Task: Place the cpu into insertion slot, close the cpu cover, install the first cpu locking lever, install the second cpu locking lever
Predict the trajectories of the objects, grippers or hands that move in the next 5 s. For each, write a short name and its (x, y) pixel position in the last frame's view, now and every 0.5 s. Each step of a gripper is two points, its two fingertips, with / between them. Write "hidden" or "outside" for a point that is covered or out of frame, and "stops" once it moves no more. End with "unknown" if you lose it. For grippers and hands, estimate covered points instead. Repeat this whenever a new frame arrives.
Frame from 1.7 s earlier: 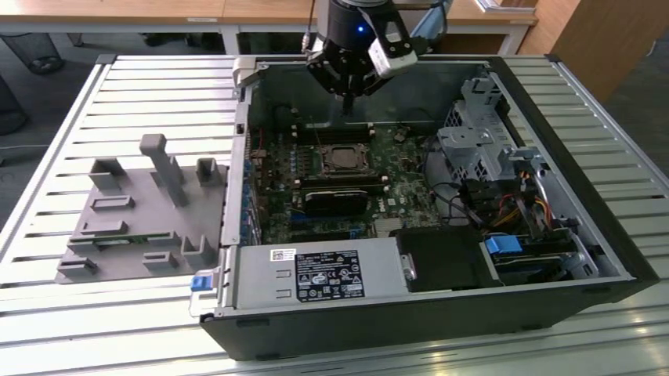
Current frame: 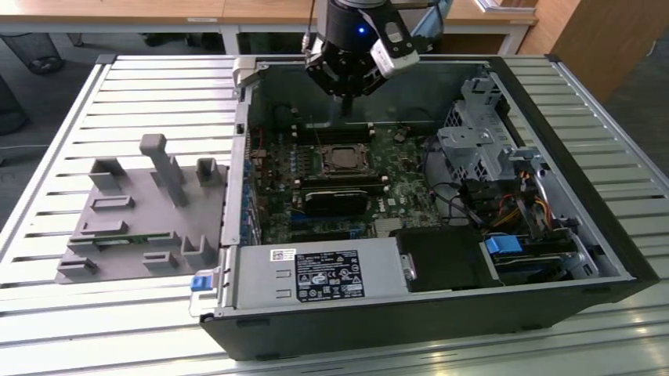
gripper: (345, 118)/(343, 118) (341, 120)/(340, 120) (334, 123)/(333, 123) (328, 125)/(327, 125) (319, 128)/(318, 128) (313, 130)/(312, 130) (311, 132)/(310, 133) (308, 135)/(307, 135) stops

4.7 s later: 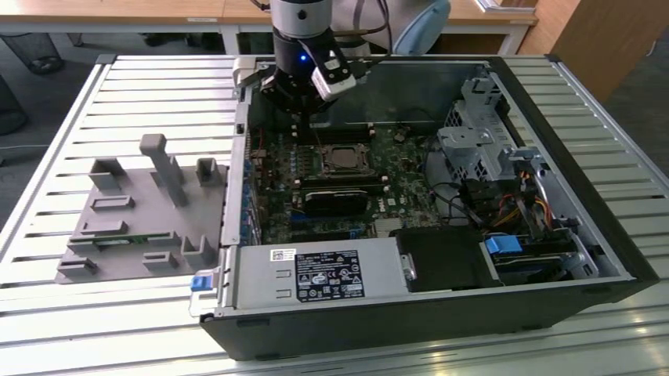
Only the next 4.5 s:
metal CPU locking lever: (318, 138) (318, 138) (318, 138) (318, 138) (322, 137) (336, 138) stops
gripper: (306, 133)/(305, 133) (305, 131)/(304, 131) (305, 130)/(304, 130) (305, 128)/(304, 129) (315, 128)/(314, 128) (327, 128)/(326, 128) (334, 128)/(333, 128) stops

